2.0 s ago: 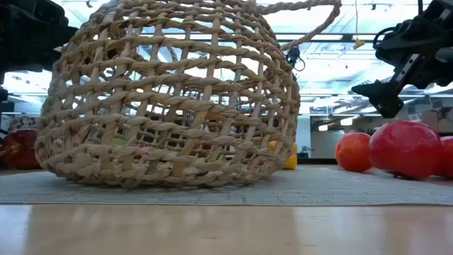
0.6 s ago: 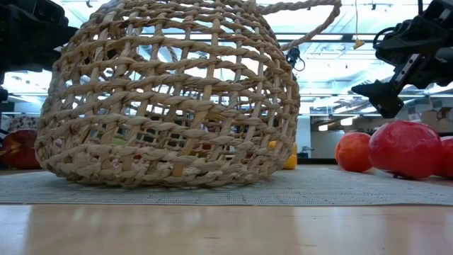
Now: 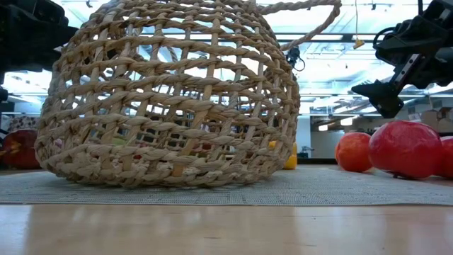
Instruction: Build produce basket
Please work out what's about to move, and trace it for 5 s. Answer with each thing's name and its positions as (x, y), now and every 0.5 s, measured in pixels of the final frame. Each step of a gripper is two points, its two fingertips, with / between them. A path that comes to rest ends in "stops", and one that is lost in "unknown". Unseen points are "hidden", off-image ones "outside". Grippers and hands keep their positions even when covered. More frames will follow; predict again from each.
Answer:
robot's right gripper: (372, 51)/(352, 90) (372, 51)/(352, 90) (356, 47)/(341, 80) (352, 31)/(337, 62) (338, 72)/(338, 95) (343, 81)/(351, 104) (367, 94)/(376, 111) (410, 87)/(411, 112) (414, 56)/(408, 81) (414, 89)/(402, 99) (394, 106)/(388, 115)

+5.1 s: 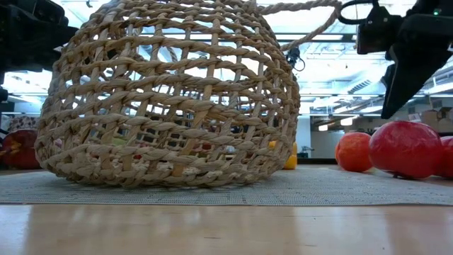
red pomegranate: (406, 149) (406, 149) (406, 138) (403, 109) hidden hidden hidden hidden hidden hidden hidden
robot's left gripper: (124, 60)/(90, 43) (124, 60)/(90, 43) (124, 60)/(90, 43) (124, 60)/(90, 43) (124, 60)/(90, 43) (124, 60)/(90, 43) (124, 60)/(90, 43) (124, 60)/(90, 43) (124, 60)/(90, 43) (124, 60)/(90, 43) (124, 52)/(91, 25)
robot's right gripper: (390, 108)/(385, 119) (382, 132)/(376, 141) (398, 148)/(389, 158) (381, 104)/(373, 126) outside/(367, 12) outside outside outside outside outside outside

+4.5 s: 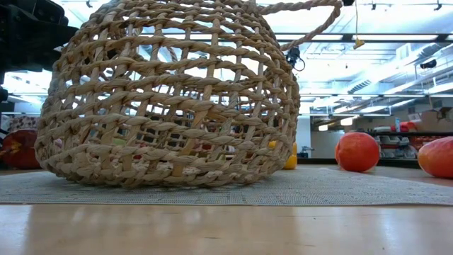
red pomegranate: hidden hidden (327, 4) hidden (311, 6) (292, 0) hidden hidden hidden hidden hidden
robot's left gripper: (124, 60)/(90, 43) (124, 52)/(91, 25) outside outside (127, 64)/(125, 36) (128, 64)/(121, 35) stops
robot's right gripper: outside outside outside outside outside/(301, 13) outside outside outside outside outside outside

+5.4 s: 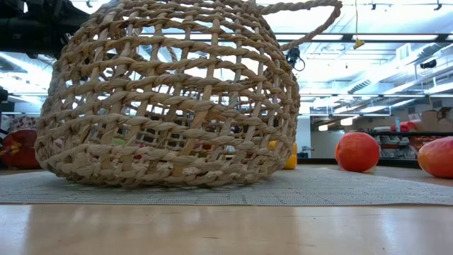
red pomegranate: hidden hidden hidden (242, 1) (217, 26) (189, 42) (182, 83) (177, 103) (190, 113) (256, 140) (230, 139)
robot's right gripper: outside outside outside outside/(237, 18) (202, 8)/(220, 45) (170, 28)/(196, 58) (159, 71)/(189, 96) (156, 98)/(188, 121) (168, 102)/(199, 127) (173, 64)/(199, 90) (232, 7)/(252, 25)

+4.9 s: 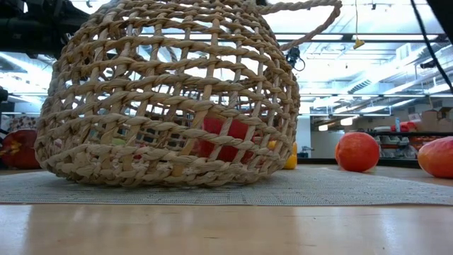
red pomegranate: (225, 140) (248, 135) stops
small orange: hidden hidden hidden hidden hidden hidden hidden (345, 153) (345, 153) (340, 148) (321, 110)
robot's right gripper: (215, 9)/(235, 31) (268, 7)/(286, 16) (301, 38)/(318, 43) (319, 76)/(339, 81) (325, 102)/(343, 107) (325, 120)/(343, 122) (330, 132)/(351, 134) (333, 142)/(354, 144) (334, 156)/(355, 155) (330, 149)/(348, 150) (308, 104)/(321, 115)

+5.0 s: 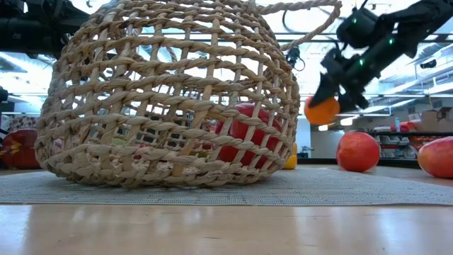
small orange: (321, 110) (308, 69) (305, 51) (309, 30) (301, 11) (284, 0) (285, 1) (285, 4) (287, 0) hidden (282, 0)
robot's right gripper: (308, 104)/(321, 115) (296, 62)/(302, 82) (297, 45)/(302, 66) (302, 24)/(308, 46) (297, 1)/(298, 29) outside/(278, 6) outside (286, 1)/(279, 5) outside outside outside/(279, 4)

